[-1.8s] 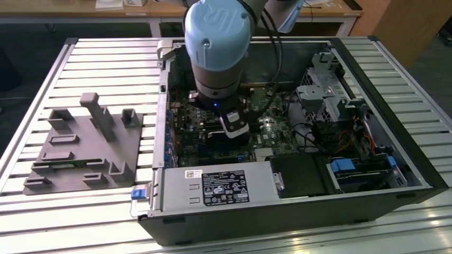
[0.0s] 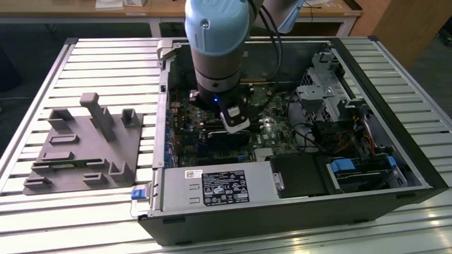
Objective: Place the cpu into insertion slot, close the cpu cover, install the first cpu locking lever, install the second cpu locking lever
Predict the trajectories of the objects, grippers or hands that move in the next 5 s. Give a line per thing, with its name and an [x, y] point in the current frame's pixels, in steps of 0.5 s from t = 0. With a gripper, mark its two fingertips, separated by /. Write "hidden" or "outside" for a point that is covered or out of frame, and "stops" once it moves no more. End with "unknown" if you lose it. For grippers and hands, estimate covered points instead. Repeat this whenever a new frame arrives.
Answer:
gripper: [219, 119]/[219, 119] [219, 117]/[219, 117] [221, 118]/[221, 118] [225, 117]/[225, 117] [229, 116]/[228, 116] [230, 115]/[230, 115] [233, 113]/[232, 113] [234, 110]/[234, 110] stops

